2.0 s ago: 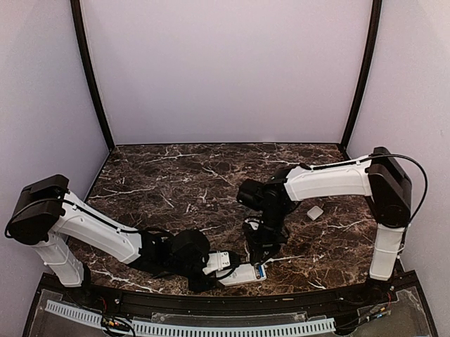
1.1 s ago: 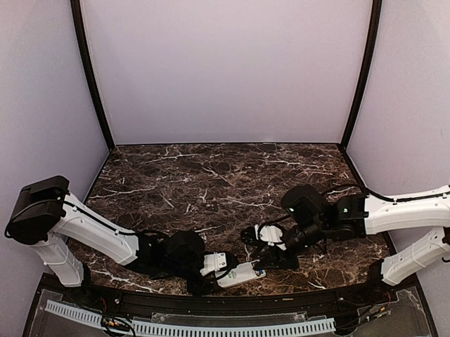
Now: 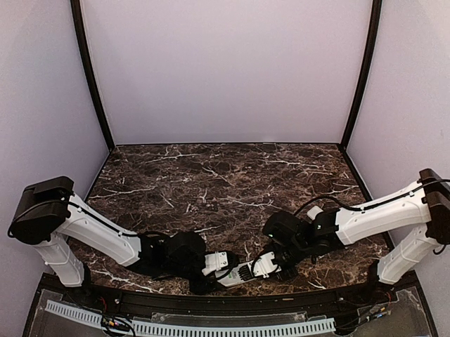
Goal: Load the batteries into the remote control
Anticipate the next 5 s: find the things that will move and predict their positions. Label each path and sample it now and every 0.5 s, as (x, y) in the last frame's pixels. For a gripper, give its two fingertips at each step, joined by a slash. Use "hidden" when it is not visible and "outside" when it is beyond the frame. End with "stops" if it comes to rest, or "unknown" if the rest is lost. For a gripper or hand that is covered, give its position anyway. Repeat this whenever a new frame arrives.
white battery cover: (315, 213) (315, 213) (315, 213) (315, 213) hidden (315, 213) (315, 213) hidden (314, 214) (295, 202) (260, 168)
robot's left gripper: (223, 270)/(225, 289) (223, 270)/(226, 288) (223, 269)/(226, 288) (222, 268)/(226, 287) (222, 267)/(226, 287) (224, 250)/(229, 279) (219, 243)/(226, 273) (217, 245)/(224, 274) (216, 243)/(223, 273) (214, 237)/(223, 267) (215, 199)/(233, 227)
robot's right gripper: (261, 277)/(259, 274) (259, 275)/(258, 272) (254, 273)/(254, 272) (250, 268)/(250, 266) (261, 240)/(263, 237) (302, 206)/(311, 203) (305, 216)/(313, 213) (310, 218)/(314, 216) (309, 216)/(309, 216) (288, 204)/(289, 204) (254, 159)/(254, 160)

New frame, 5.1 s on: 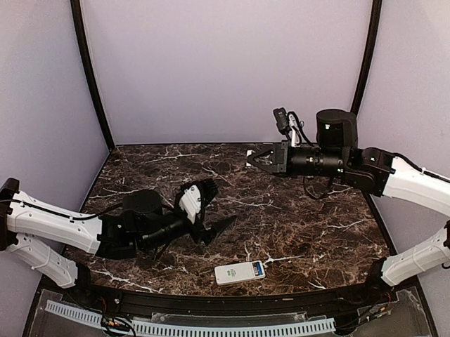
white battery cover: (250, 158) (234, 151) (231, 144) (230, 143) (228, 143) (229, 170) (231, 181) (231, 185) (232, 188) (233, 190) (241, 187)
robot's left gripper: (215, 189)/(235, 217) (214, 159)/(238, 184) (218, 150)/(230, 161) (224, 149)/(234, 157) (226, 147)/(226, 147) (224, 171)/(224, 171) (229, 191)/(229, 191) (229, 191)/(229, 191) (229, 191)/(229, 191) (228, 188)/(232, 197) (221, 181)/(233, 201)
robot's right gripper: (248, 160)/(248, 160) (229, 153)/(230, 154) (229, 143)/(229, 143) (227, 144)/(227, 144) (225, 146)/(225, 146) (257, 144)/(266, 148) (242, 176)/(255, 182) (233, 188)/(237, 192) (232, 187)/(234, 189) (233, 188)/(234, 189) (241, 186)/(242, 187)

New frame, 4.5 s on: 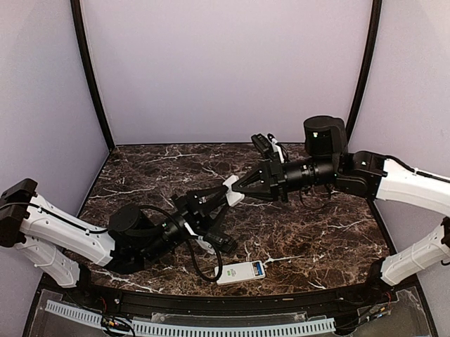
white battery cover: (233, 190) (241, 186) (241, 180) (236, 175) (231, 179) (231, 177) (232, 183) (241, 192) (245, 200) stops
robot's left gripper: (227, 188)/(232, 198) (220, 180)/(233, 203) (206, 160)/(214, 180) (227, 179)/(228, 189) (229, 181)/(229, 182) (228, 181)/(228, 181) (228, 185)/(228, 185) (239, 196)/(239, 196) (244, 203)/(244, 203) stops
robot's right gripper: (233, 188)/(234, 189) (241, 186)/(242, 187) (243, 175)/(243, 176) (238, 179)/(237, 179) (235, 183)/(234, 182) (245, 181)/(244, 170) (264, 189)/(271, 148) (251, 224)/(249, 175) (245, 222)/(240, 185) (246, 218)/(242, 186) (245, 214)/(242, 190)

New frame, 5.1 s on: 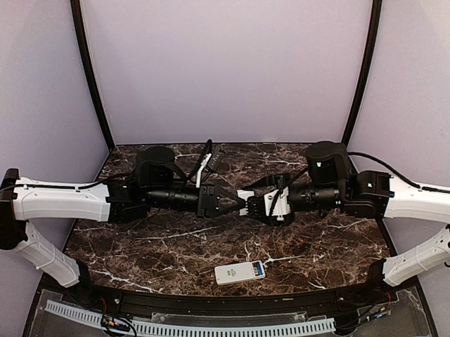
white battery cover: (246, 202) (247, 201) (245, 197) (243, 192) (243, 194) (243, 195) (243, 196) (243, 198) (243, 198) stops
robot's left gripper: (244, 204)/(244, 204) (245, 204)/(245, 204) (244, 200)/(244, 200) (240, 195)/(240, 195) stops
robot's right gripper: (246, 215)/(243, 190) (246, 214)/(243, 190) (251, 200)/(257, 172) (249, 196)/(253, 190) (249, 191)/(253, 187) (244, 196)/(246, 194) (243, 197)/(243, 196) (243, 198)/(243, 198) (244, 200)/(245, 198) (244, 205)/(245, 202) (239, 208)/(239, 205)

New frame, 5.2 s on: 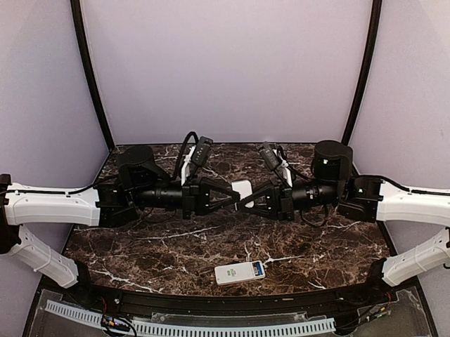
white remote control: (240, 272) (240, 272) (240, 272) (240, 272) (240, 272) (239, 272) (237, 266) (233, 258) stops
white battery cover: (243, 194) (243, 195) (245, 197) (259, 214) (273, 239) (275, 244) (273, 245) (268, 245) (266, 239) (265, 234) (265, 235)
robot's left gripper: (239, 198)/(239, 198) (239, 199)/(239, 199) (239, 199)/(239, 203) (222, 191)/(229, 205) (221, 262)/(224, 290) (224, 267)/(227, 284) (219, 259)/(223, 275) (211, 248)/(219, 269) (236, 230)/(241, 240) (247, 238)/(248, 251) (247, 229)/(247, 239)
robot's right gripper: (237, 207)/(237, 205) (236, 209)/(236, 208) (239, 210)/(239, 209) (254, 224)/(254, 224) (269, 250)/(270, 250) (271, 253)/(272, 253) (269, 254)/(270, 255) (265, 256)/(266, 256) (263, 249)/(264, 249) stops

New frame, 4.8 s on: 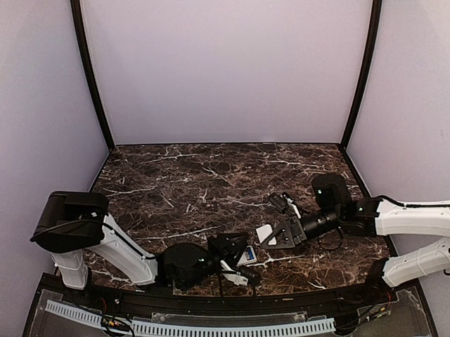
white battery cover: (266, 235) (264, 233) (263, 234) (262, 234) (260, 238) (259, 236) (259, 235) (259, 238) (268, 249) (280, 260) (281, 268)
robot's left gripper: (248, 234)/(247, 242) (253, 231)/(253, 238) (258, 230)/(257, 236) (257, 233)/(257, 233) (256, 234)/(256, 234) (256, 234)/(256, 234) (255, 234)/(255, 234) (254, 237)/(254, 237) (265, 245)/(265, 245) (279, 256)/(279, 256) (278, 265)/(278, 266)
robot's right gripper: (263, 246)/(263, 246) (261, 244)/(262, 245) (260, 245)/(261, 245) (259, 245)/(259, 246) (260, 242)/(262, 244) (261, 238)/(263, 240) (261, 236)/(261, 238) (265, 225)/(268, 227) (284, 222)/(292, 225) (292, 222)/(300, 226) (292, 224)/(300, 227)

